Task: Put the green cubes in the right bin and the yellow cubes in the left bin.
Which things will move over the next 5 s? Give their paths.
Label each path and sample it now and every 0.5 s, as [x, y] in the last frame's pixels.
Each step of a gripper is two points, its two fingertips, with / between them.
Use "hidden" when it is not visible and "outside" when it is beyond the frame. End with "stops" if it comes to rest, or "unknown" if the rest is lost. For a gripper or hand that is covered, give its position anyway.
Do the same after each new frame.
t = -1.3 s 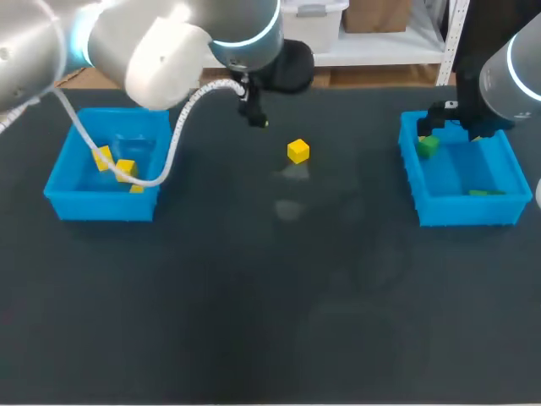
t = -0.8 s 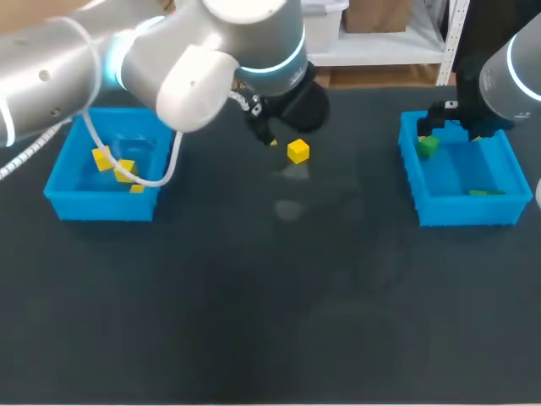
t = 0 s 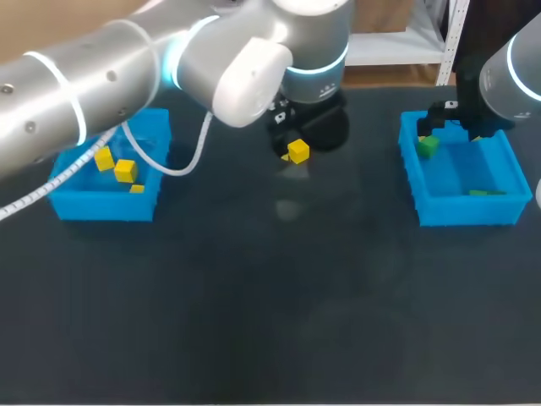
yellow cube: [298, 151] [298, 151] [298, 151] hidden [298, 151] [298, 151] [298, 152] [297, 152] [298, 146] [281, 90] [205, 64]
robot's left gripper: [328, 132]/[288, 154] [326, 140]/[288, 161] [326, 145]/[289, 168] [324, 152]/[288, 175] [328, 140]/[293, 165] [327, 138]/[294, 165] [322, 134]/[288, 162] [312, 136]/[286, 157] [305, 133]/[294, 144] [272, 77]/[267, 92] [190, 59]/[192, 74]

